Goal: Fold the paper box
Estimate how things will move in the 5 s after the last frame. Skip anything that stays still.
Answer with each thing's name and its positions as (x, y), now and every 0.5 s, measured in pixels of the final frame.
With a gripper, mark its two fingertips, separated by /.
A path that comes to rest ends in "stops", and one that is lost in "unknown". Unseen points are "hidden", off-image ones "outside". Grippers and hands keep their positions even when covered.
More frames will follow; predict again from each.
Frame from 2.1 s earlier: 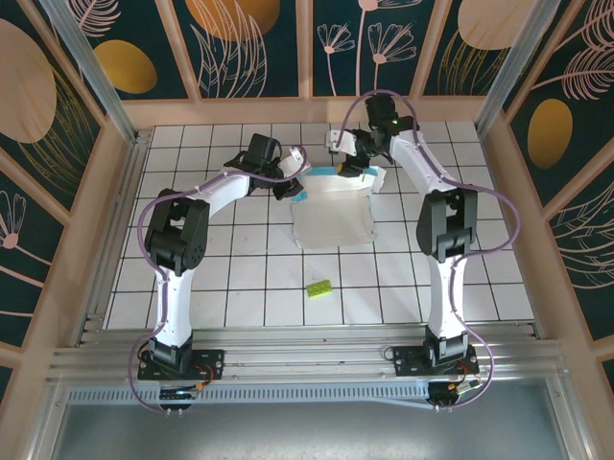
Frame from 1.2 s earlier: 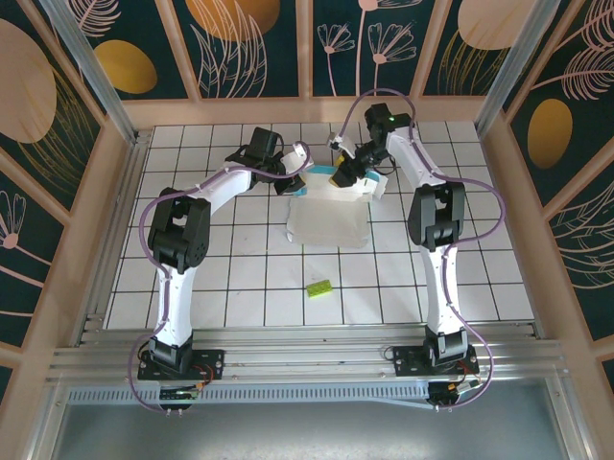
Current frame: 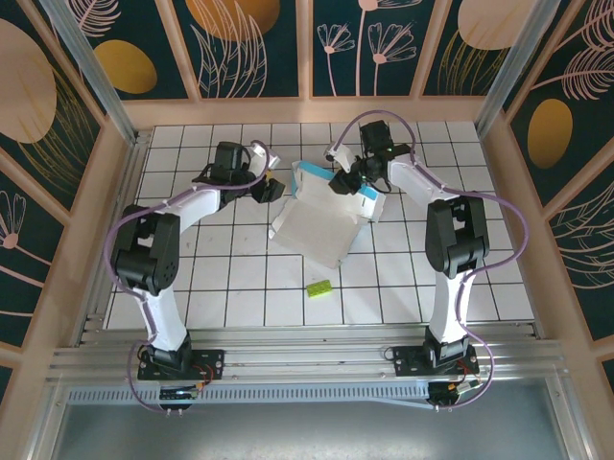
robot's left gripper: (271, 175)/(283, 185) (285, 178)/(291, 187) (291, 173)/(295, 182) (292, 179)/(295, 187) (292, 183)/(295, 190) (296, 182)/(298, 186) (300, 183)/(303, 187) (301, 181)/(302, 181) (303, 179)/(304, 180) (297, 177)/(302, 181) (296, 171)/(303, 175)

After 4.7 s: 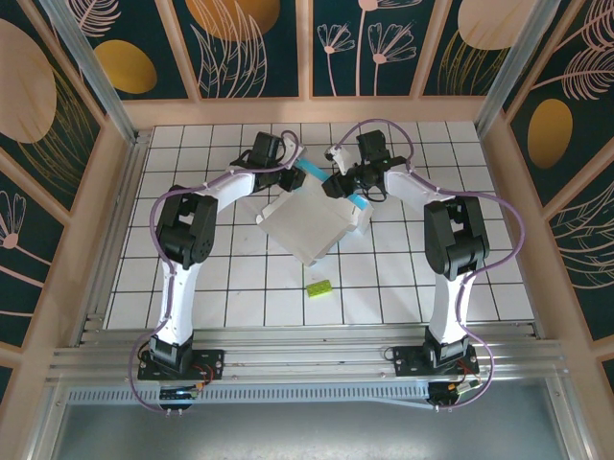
white and blue paper box: (316, 211) (315, 213) (317, 213) (321, 209) (325, 204) (327, 202) (327, 202) (326, 203) (327, 206) (331, 210) (334, 211)
robot's left gripper: (297, 174)/(302, 177) (298, 171)/(301, 173) (295, 173)/(295, 173) (291, 173)/(291, 173) (283, 175)/(294, 176) (273, 141)/(286, 137) (284, 154)/(298, 149) (289, 159)/(297, 156) (289, 164)/(295, 161) (294, 173)/(299, 171) (296, 175)/(302, 172)
robot's right gripper: (322, 188)/(328, 184) (321, 189)/(326, 185) (314, 181)/(323, 173) (349, 139)/(366, 136) (370, 143)/(384, 148) (358, 160)/(370, 167) (360, 167)/(368, 172) (358, 165)/(365, 170) (357, 167)/(361, 170) (358, 170)/(364, 175) (359, 173)/(368, 179)

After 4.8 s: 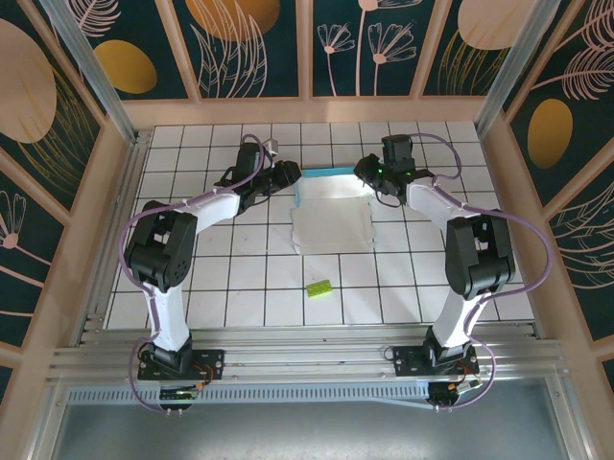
robot's right gripper: (358, 170)/(364, 174) (370, 186)/(379, 192) (370, 204)/(378, 209) (371, 196)/(377, 200) (359, 195)/(363, 198) (371, 193)/(382, 200) (369, 192)/(376, 196) (365, 195)/(371, 198) (371, 182)/(389, 185) (376, 187)/(394, 185) (380, 189)/(383, 188)

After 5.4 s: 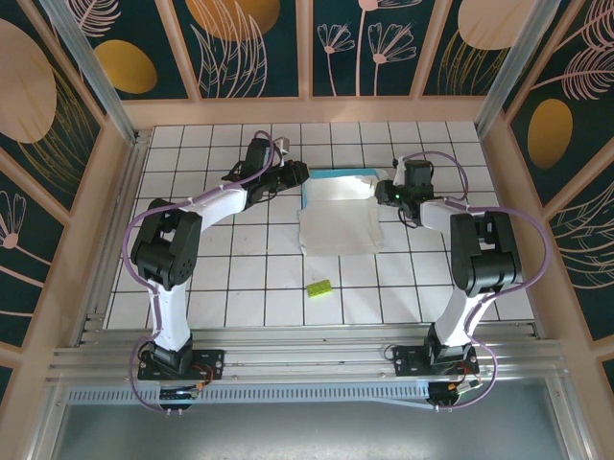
robot's left gripper: (302, 175)/(307, 173) (302, 174)/(307, 172) (291, 174)/(306, 171) (295, 184)/(301, 183) (358, 217)/(358, 217) (368, 219)/(368, 219) (367, 224)/(367, 224) (367, 223)/(367, 223) (351, 219)/(356, 217) (316, 177)/(330, 171) (292, 166)/(307, 159)
robot's right gripper: (378, 188)/(381, 189) (371, 189)/(374, 191) (378, 191)/(380, 191) (371, 194)/(373, 194) (372, 193)/(375, 193) (372, 194)/(375, 194) (368, 195)/(372, 196) (366, 200)/(370, 202) (368, 207)/(372, 208) stops

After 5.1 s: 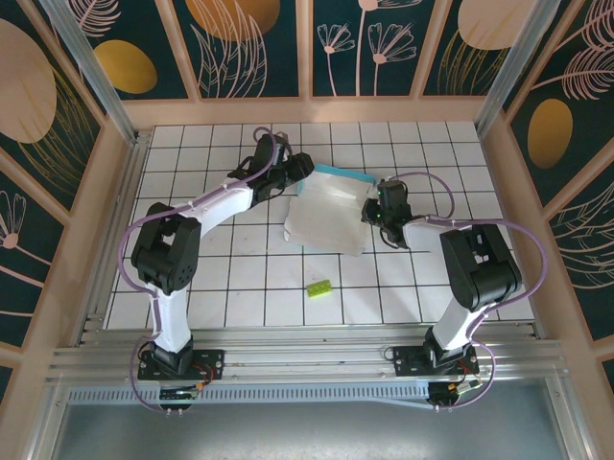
white and blue paper box: (330, 208) (332, 207) (334, 207) (335, 207) (336, 207) (337, 208) (338, 210) (338, 210) (338, 210) (339, 208) (342, 205)
robot's right gripper: (368, 207)/(371, 208) (362, 204)/(367, 206) (353, 202)/(365, 206) (366, 193)/(389, 193) (381, 199)/(399, 190) (374, 205)/(389, 192) (377, 204)/(390, 186) (387, 205)/(398, 188) (381, 203)/(390, 187) (378, 197)/(387, 182) (373, 188)/(383, 173)

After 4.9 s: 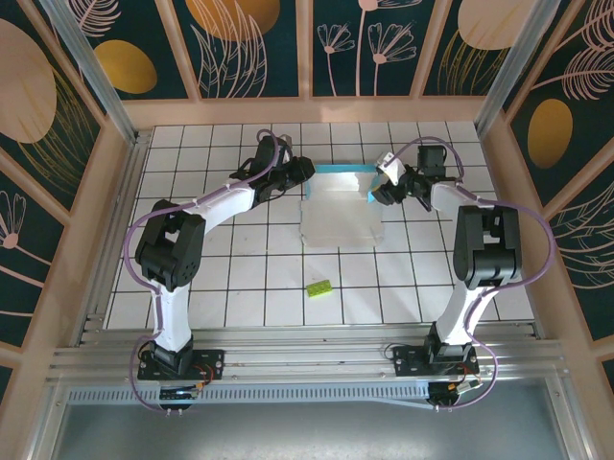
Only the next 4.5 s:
white and blue paper box: (342, 205) (344, 203) (346, 200) (349, 199) (353, 197) (357, 199) (364, 207) (370, 215) (375, 219) (380, 220)
robot's left gripper: (304, 171)/(311, 168) (305, 172)/(312, 169) (305, 172)/(312, 168) (305, 171)/(311, 168) (304, 172)/(311, 168) (304, 172)/(311, 168) (302, 173)/(311, 169) (257, 147)/(281, 144) (255, 172)/(282, 191) (252, 178)/(279, 199)
robot's right gripper: (373, 190)/(383, 175) (370, 184)/(379, 172) (368, 175)/(374, 168) (370, 167)/(371, 166) (365, 163)/(366, 163) (364, 167)/(364, 167) (363, 167)/(363, 166) (365, 172)/(366, 172) (373, 191)/(373, 190) (355, 206)/(354, 203)

